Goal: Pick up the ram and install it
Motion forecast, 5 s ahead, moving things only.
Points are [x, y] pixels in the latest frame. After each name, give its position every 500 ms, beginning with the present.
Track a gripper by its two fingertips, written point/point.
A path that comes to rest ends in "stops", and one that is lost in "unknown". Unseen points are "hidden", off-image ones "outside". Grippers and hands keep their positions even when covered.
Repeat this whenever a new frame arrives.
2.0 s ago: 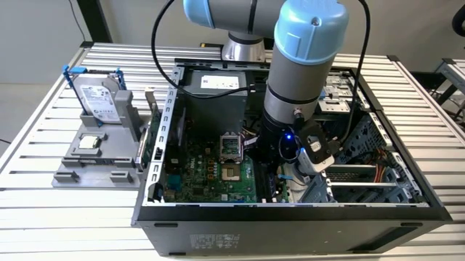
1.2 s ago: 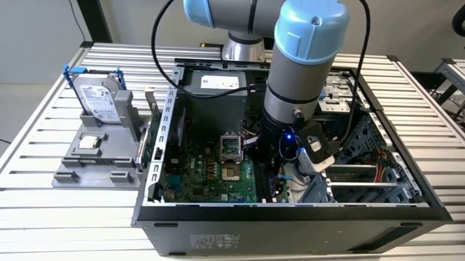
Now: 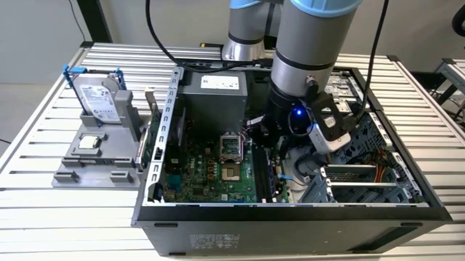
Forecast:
gripper: [299, 152]/[255, 152] [276, 155]/[276, 155] stops

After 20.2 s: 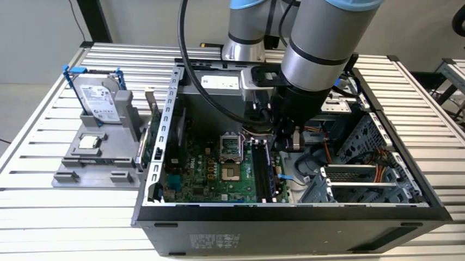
gripper: [274, 148]/[274, 148] [274, 149]/[274, 149] [274, 151]/[274, 151] [273, 151]/[273, 151] [274, 152]/[274, 152] [274, 154]/[274, 154] [274, 157]/[274, 157] [274, 157]/[274, 157] [274, 159]/[274, 159] [273, 163]/[273, 163] [272, 166]/[272, 166]

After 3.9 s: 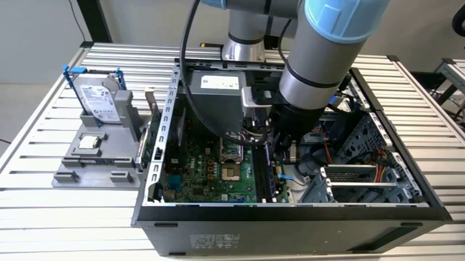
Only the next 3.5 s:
gripper: [273, 158]/[273, 158] [273, 163]/[273, 163] [273, 165]/[273, 165] [272, 168]/[272, 168] [272, 169]/[272, 169] [274, 163]/[274, 163] [276, 157]/[276, 157] [279, 150]/[279, 150]

